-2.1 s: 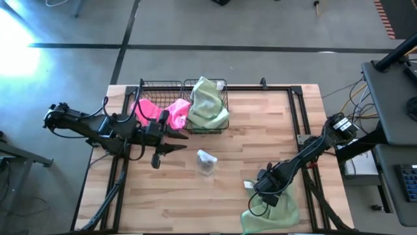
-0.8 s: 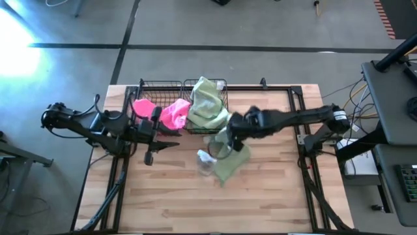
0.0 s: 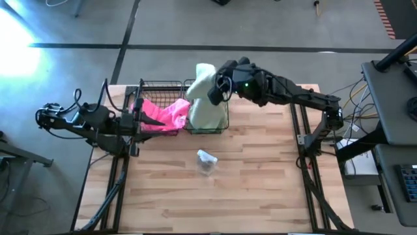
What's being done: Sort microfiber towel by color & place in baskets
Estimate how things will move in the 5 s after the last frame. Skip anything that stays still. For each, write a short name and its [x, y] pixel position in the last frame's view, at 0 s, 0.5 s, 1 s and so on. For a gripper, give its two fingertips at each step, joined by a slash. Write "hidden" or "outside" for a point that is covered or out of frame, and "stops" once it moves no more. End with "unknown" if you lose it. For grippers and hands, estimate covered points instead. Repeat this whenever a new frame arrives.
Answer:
light green microfiber towel: [205, 87] [204, 92] [206, 94] [203, 101] [201, 104] stops
robot's left gripper: [165, 126]/[164, 133] [164, 123]/[164, 129] [162, 121]/[162, 128] [162, 122]/[161, 128] [161, 121]/[161, 128] [152, 120]/[152, 126] [142, 119]/[142, 124] [143, 118]/[142, 123] [140, 126]/[138, 131] [137, 135]/[133, 141] [130, 138]/[126, 143]
robot's right gripper: [214, 74]/[214, 73] [214, 69]/[214, 68] [214, 69]/[214, 68] [211, 74]/[215, 71] [209, 80]/[211, 78] [202, 102]/[203, 99] [222, 125]/[224, 122] [227, 132]/[228, 129] [219, 143]/[219, 139] [218, 148]/[218, 145] [219, 149]/[219, 145]

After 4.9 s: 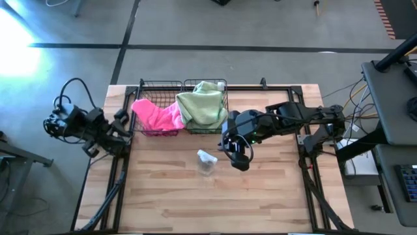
robot's left gripper: [131, 137]/[126, 142] [135, 141]/[131, 146] [142, 145]/[137, 150] [150, 147]/[147, 152] [154, 148]/[151, 153] [157, 150]/[154, 155] [158, 151]/[155, 156] [158, 155]/[154, 160] [158, 155]/[155, 160] stops
robot's right gripper: [219, 149]/[219, 145] [219, 149]/[219, 145] [219, 149]/[219, 145] [219, 150]/[219, 147] [220, 151]/[219, 148] [218, 160]/[217, 157] [209, 167]/[209, 163] [211, 160]/[211, 157] [230, 151]/[229, 148] [246, 145]/[246, 142] [255, 141]/[254, 138]

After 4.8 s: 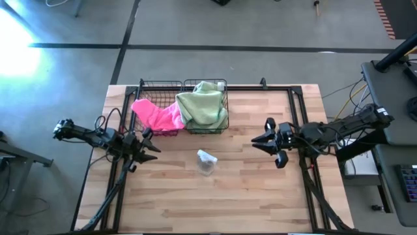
robot's right gripper: [253, 143]/[252, 140] [256, 139]/[255, 137] [260, 138]/[259, 136] [262, 139]/[261, 137] [258, 143]/[258, 140] [257, 145]/[257, 142] [257, 145]/[257, 142] [262, 141]/[262, 138] [270, 136]/[270, 132] stops

